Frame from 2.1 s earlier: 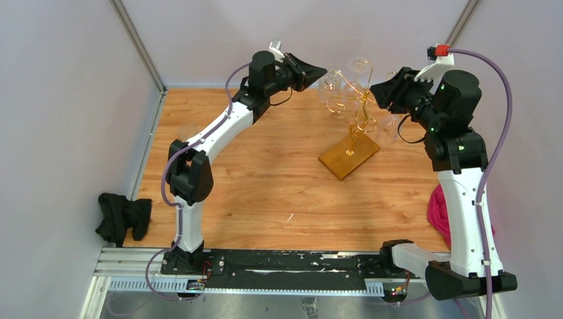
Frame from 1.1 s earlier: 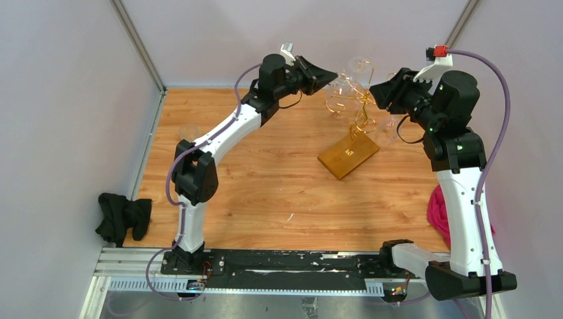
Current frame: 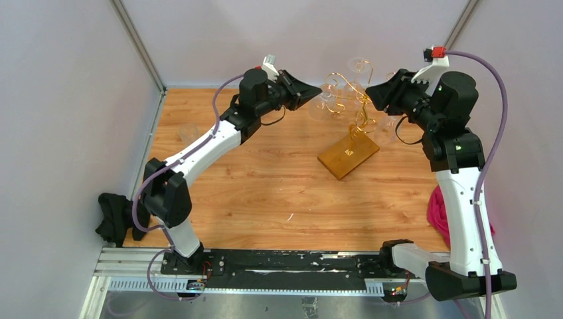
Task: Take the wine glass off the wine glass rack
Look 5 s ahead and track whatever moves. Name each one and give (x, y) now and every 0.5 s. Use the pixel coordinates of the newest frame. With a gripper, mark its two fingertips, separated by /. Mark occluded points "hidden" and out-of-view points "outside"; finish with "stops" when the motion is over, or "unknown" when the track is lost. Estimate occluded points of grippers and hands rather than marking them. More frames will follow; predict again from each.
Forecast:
short-stemmed clear goblet: (323, 101) (301, 93) (297, 87) (297, 80) (295, 82) (295, 82) (296, 82) (301, 84) (319, 96) (251, 103) (242, 141)
robot's left gripper: (319, 90)/(320, 89) (293, 82)/(294, 81) (283, 77)/(283, 76) (272, 72)/(270, 71) (267, 75)/(265, 75) (268, 75)/(266, 75) (266, 75)/(264, 75) (268, 76)/(265, 76) (277, 76)/(277, 76) (183, 93)/(184, 92) (177, 106)/(178, 106)
robot's right gripper: (367, 89)/(376, 89) (358, 89)/(366, 89) (338, 85)/(344, 84) (341, 76)/(337, 73) (336, 80)/(325, 77) (312, 88)/(300, 84) (304, 86)/(299, 84) (306, 86)/(302, 84) (327, 97)/(325, 92) (241, 102)/(244, 101) (237, 145)/(240, 143)

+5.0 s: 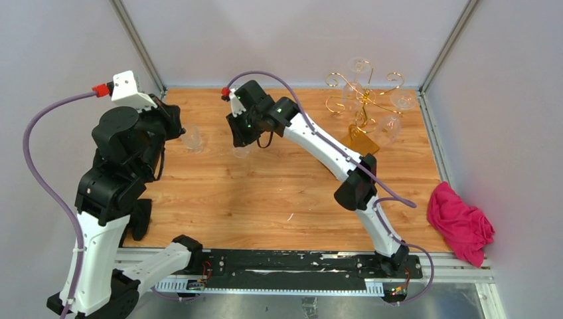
short-stemmed clear goblet: (241, 141) (258, 144) (267, 142) stops
robot's left gripper: (177, 106)/(177, 106) (184, 111)/(184, 111) (187, 111)/(187, 111) (188, 111)/(188, 111) (188, 111)/(189, 111) (199, 107)/(202, 106) (254, 100)/(258, 101) (258, 99)/(262, 100) (256, 99)/(260, 99) (255, 103)/(258, 103) (251, 104)/(255, 104)
robot's right gripper: (235, 145)/(238, 143) (252, 151)/(255, 149) (259, 150)/(261, 148) (261, 146)/(266, 142) (257, 139)/(269, 131) (273, 107)/(287, 99) (386, 81)/(407, 81) (419, 93)/(429, 100) (416, 88)/(420, 95) (416, 95)/(421, 102) (415, 95)/(418, 102)

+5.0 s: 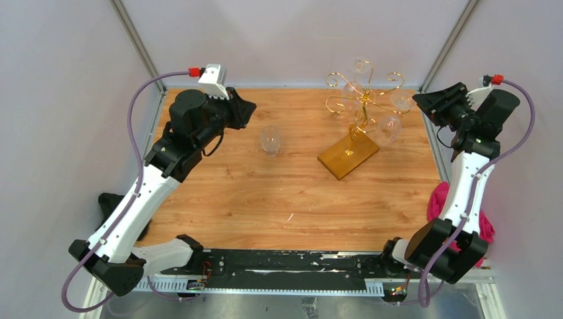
tall clear wine glass: (393, 120) (394, 120) (395, 120) (396, 119) (398, 119) (397, 120) (392, 118) (388, 114) (398, 111) (404, 123) (381, 143)
robot's right gripper: (415, 96)/(419, 102) (408, 93)/(410, 98) (406, 94)/(407, 95) (406, 95)/(406, 95) (414, 98)/(414, 98) (414, 97)/(414, 97) (407, 98)/(407, 98) (402, 92)/(402, 92) (411, 85)/(411, 86) (419, 101)/(419, 102) (392, 119)/(392, 119)

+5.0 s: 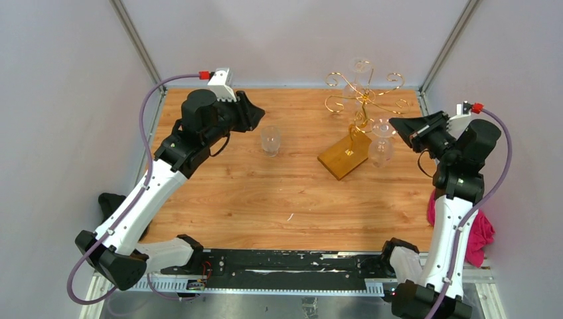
tall clear wine glass: (382, 144) (336, 130) (316, 78) (301, 78) (286, 88) (278, 92) (260, 96) (252, 101) (242, 112) (228, 111) (173, 84)
robot's left gripper: (255, 110)/(264, 111) (259, 107)/(268, 108) (261, 102)/(267, 106) (262, 98)/(258, 105) (261, 98)/(257, 104) (256, 97)/(251, 105) (245, 103)/(241, 112) (239, 111)/(235, 117) (231, 121)/(229, 126) (220, 120)/(220, 125) (173, 89)/(177, 89)
robot's right gripper: (392, 119)/(392, 120) (343, 107)/(343, 107) (334, 55)/(334, 55) (320, 56)/(320, 56) (307, 67)/(306, 67) (299, 70)/(298, 70) (294, 71)/(293, 71) (288, 72)/(288, 72) (282, 81)/(280, 81) (279, 89)/(263, 94) (289, 98)/(273, 101)

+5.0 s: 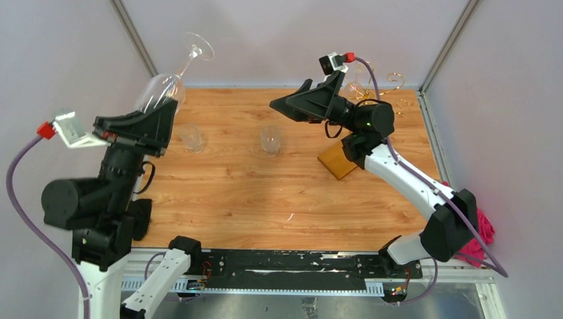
tall clear wine glass: (171, 83) (206, 102) (227, 117) (231, 132) stops
robot's left gripper: (171, 94)/(175, 94) (210, 101)/(216, 100) (230, 117)/(235, 116) (235, 130)/(239, 130) (235, 131)/(240, 131) (230, 126)/(240, 126) (220, 101)/(230, 100) stops
robot's right gripper: (286, 98)/(271, 102) (334, 99)/(344, 86) (353, 102)/(382, 95) (350, 100)/(380, 96) (347, 102)/(376, 98) (338, 104)/(366, 99) (335, 94)/(361, 92) (353, 61)/(371, 68) (364, 58)/(380, 67) (361, 60)/(374, 69) (358, 63)/(367, 70)

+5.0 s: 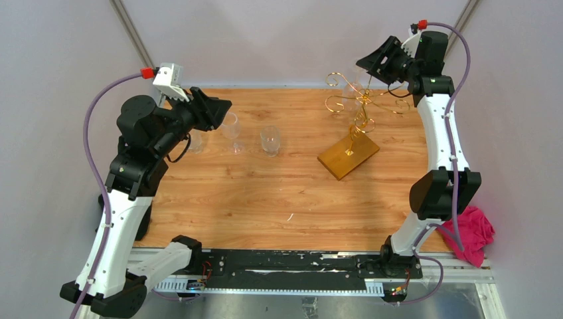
clear stemmed glass: (355, 83) (353, 83) (357, 81) (355, 79) (351, 75) (348, 75) (351, 74) (358, 72) (359, 74) (346, 72) (335, 55)
robot's left gripper: (218, 99)/(230, 101) (218, 101)/(230, 103) (219, 102)/(231, 103) (219, 103)/(231, 105) (219, 103)/(232, 105) (219, 104)/(232, 105) (221, 104)/(234, 105) (221, 104)/(237, 106) stops
robot's right gripper: (358, 62)/(367, 70) (361, 65)/(365, 69) (364, 66)/(365, 67) (363, 65)/(364, 66) (359, 59)/(359, 59) (357, 60)/(357, 60) (362, 59)/(362, 59) (369, 57)/(370, 58) (370, 61)/(370, 61) (352, 58)/(352, 58) (342, 39)/(342, 40)

